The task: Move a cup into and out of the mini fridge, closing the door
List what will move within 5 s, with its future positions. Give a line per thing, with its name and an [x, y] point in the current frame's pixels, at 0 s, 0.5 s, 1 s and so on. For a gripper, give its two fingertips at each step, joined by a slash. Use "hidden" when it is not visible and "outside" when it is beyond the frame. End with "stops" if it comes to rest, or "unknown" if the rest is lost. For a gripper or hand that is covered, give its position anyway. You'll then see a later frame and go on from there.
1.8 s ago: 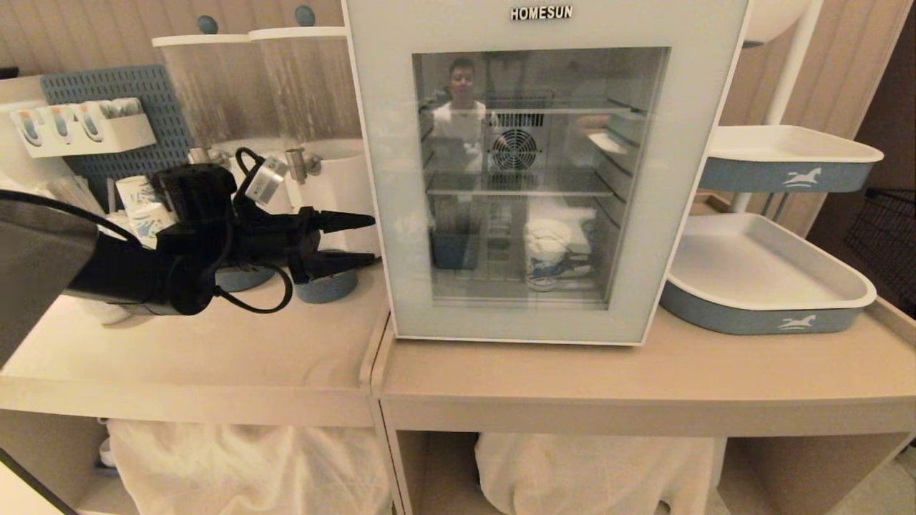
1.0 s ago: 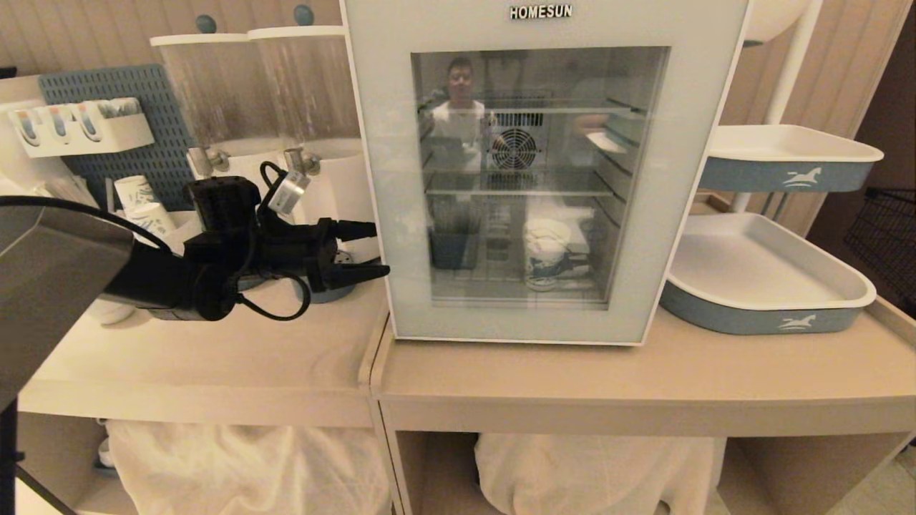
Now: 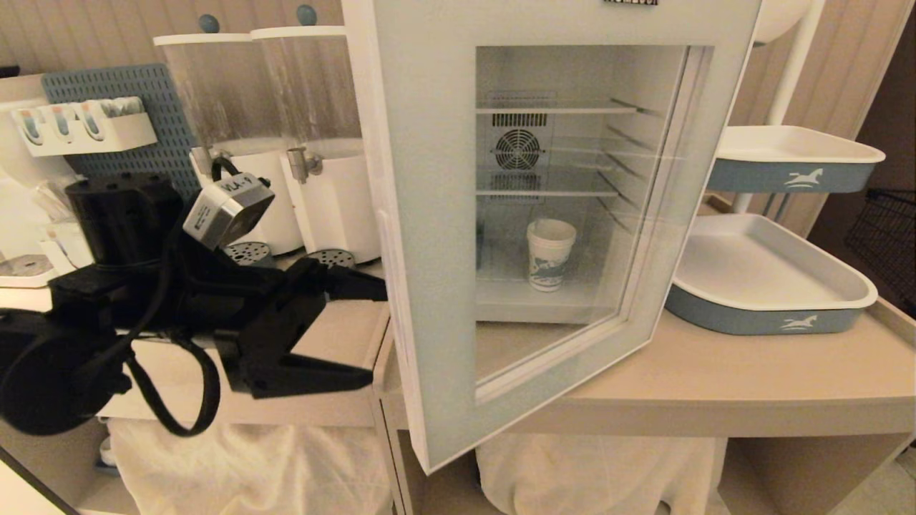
white-framed glass fridge door: [541, 193] [713, 241] [780, 256] [792, 257] [792, 257] [792, 257] [792, 257] [792, 257] [790, 257] [774, 248] [724, 209]
white paper cup with blue print: [547, 253] [547, 253] [547, 253] [547, 253] [547, 253] [547, 253] [547, 253] [547, 253] [546, 251] [539, 237] [528, 216]
robot's left gripper: [408, 284]/[371, 374] [484, 356]/outside [445, 390]/outside [68, 305]/outside outside outside outside outside outside stops

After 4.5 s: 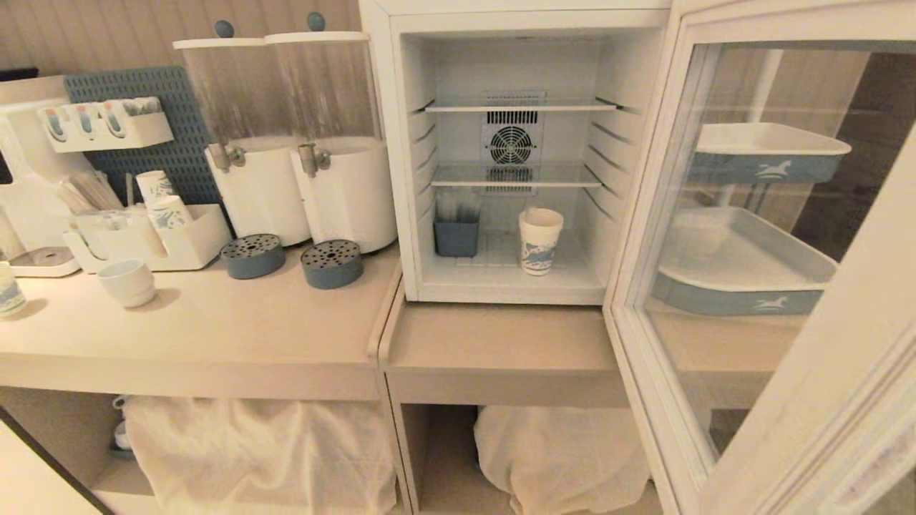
white-framed glass fridge door: [777, 250] [727, 211] [700, 195] [705, 176] [746, 172] [793, 172] [828, 172] [850, 180] [880, 203] [899, 230] [906, 257]
white paper cup with blue print: [540, 239] [529, 217] [526, 209] [551, 196] [585, 192] [622, 190] [654, 191] [674, 196] [701, 213] [727, 229] [749, 240]

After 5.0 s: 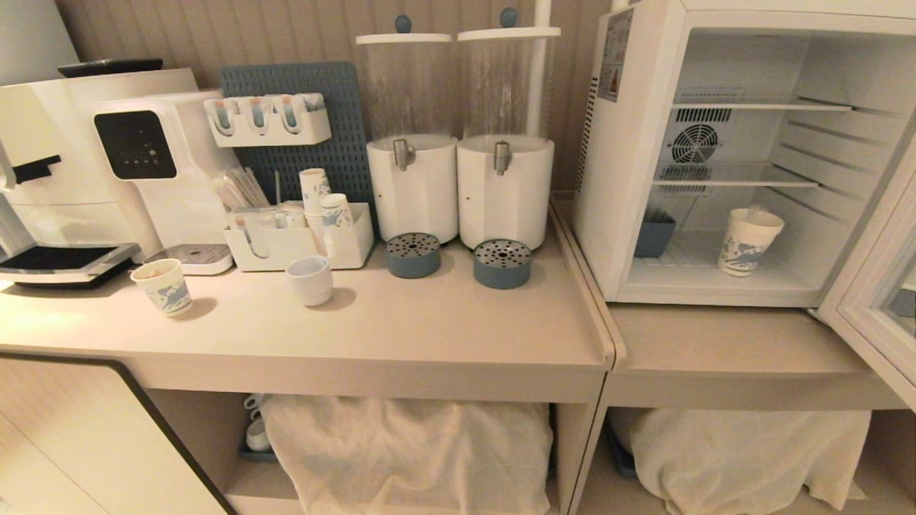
robot's right gripper: outside outside outside outside outside outside [822, 192]/[839, 195] [736, 225]/[787, 231] [709, 225]/[769, 229] [700, 233]/[763, 238] [711, 233]/[754, 237]

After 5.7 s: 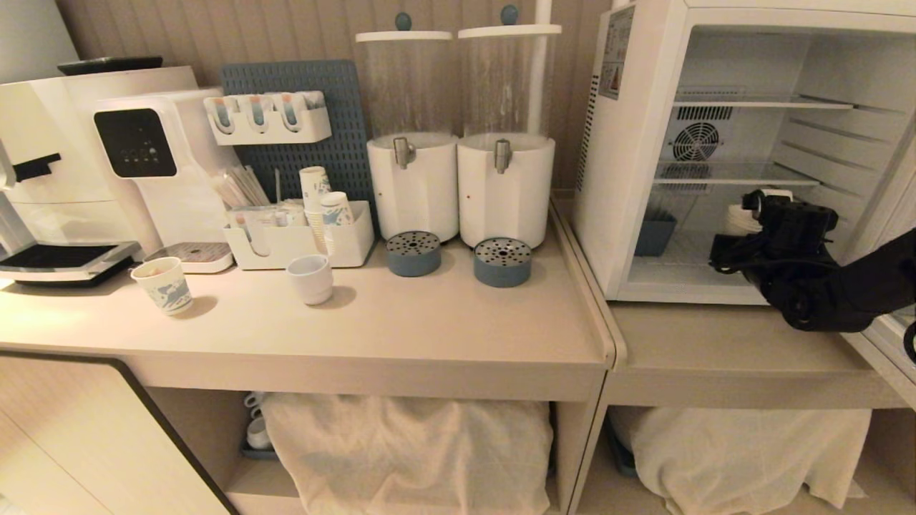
white-framed glass fridge door: [906, 257] [906, 257] [906, 257] [906, 257] [906, 257] [906, 257] [906, 257] [906, 258] [908, 267] [911, 277] [913, 292]
white paper cup with blue print: [749, 237] [766, 233] [805, 227] [839, 226] hidden hidden hidden hidden hidden hidden hidden
robot's right gripper: [717, 240]/[749, 242] [731, 233]/[765, 234] [759, 231]/[798, 232] [847, 236]/[883, 237] outside outside outside outside stops

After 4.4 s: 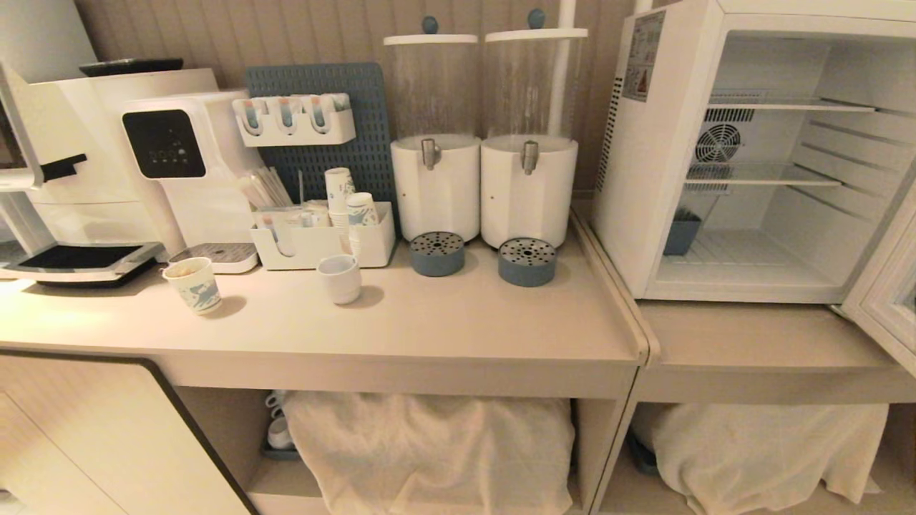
white-framed glass fridge door: [910, 273] [913, 292] hidden hidden hidden hidden hidden hidden hidden hidden hidden
white paper cup with blue print: hidden hidden hidden hidden hidden [901, 216] [732, 248] [631, 271] [632, 282] [637, 294] [655, 290]
robot's right gripper: outside outside outside [826, 377]/[855, 356] outside [874, 211]/[896, 216] [686, 270]/[699, 263] [607, 266]/[632, 259] [608, 309]/[633, 300] [617, 338]/[645, 329] [635, 340]/[668, 331]

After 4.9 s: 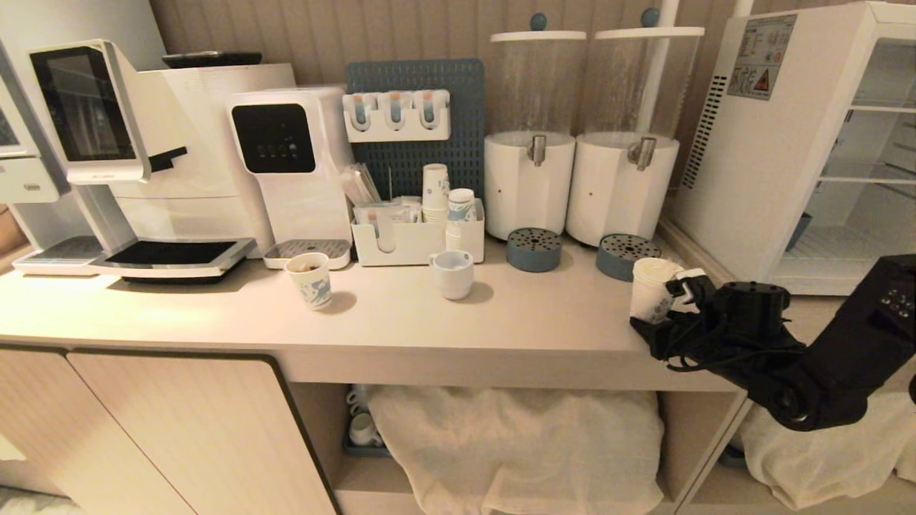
white-framed glass fridge door: hidden hidden hidden hidden hidden hidden hidden [910, 261] [906, 244] [900, 227] [881, 204]
white paper cup with blue print: [654, 290] [658, 289] [658, 289] [658, 289] [658, 289] [658, 289] [654, 285] [626, 262] [589, 263] [550, 263] [498, 264]
robot's right gripper: [633, 340]/[665, 331] [651, 318]/[696, 308] [762, 312]/[828, 300] outside outside outside outside stops

